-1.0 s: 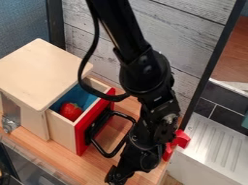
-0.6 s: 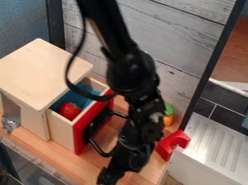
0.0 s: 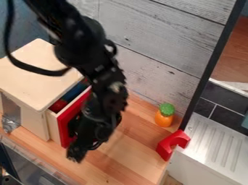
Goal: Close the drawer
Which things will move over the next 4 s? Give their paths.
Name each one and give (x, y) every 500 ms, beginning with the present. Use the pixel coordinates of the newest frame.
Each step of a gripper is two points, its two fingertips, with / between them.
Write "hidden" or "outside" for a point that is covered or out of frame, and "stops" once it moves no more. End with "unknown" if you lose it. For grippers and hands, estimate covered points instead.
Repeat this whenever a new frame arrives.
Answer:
wooden drawer with red front and black handle: (67, 109) (66, 109) (66, 109) (66, 109) (63, 107) (59, 105) (55, 103) stops
black robot gripper: (70, 158)/(75, 161) (68, 162)/(74, 165) (85, 168)/(91, 170) (102, 173)/(108, 176) (100, 168)/(106, 171) (92, 161)/(98, 163) (85, 153)/(91, 156) outside outside

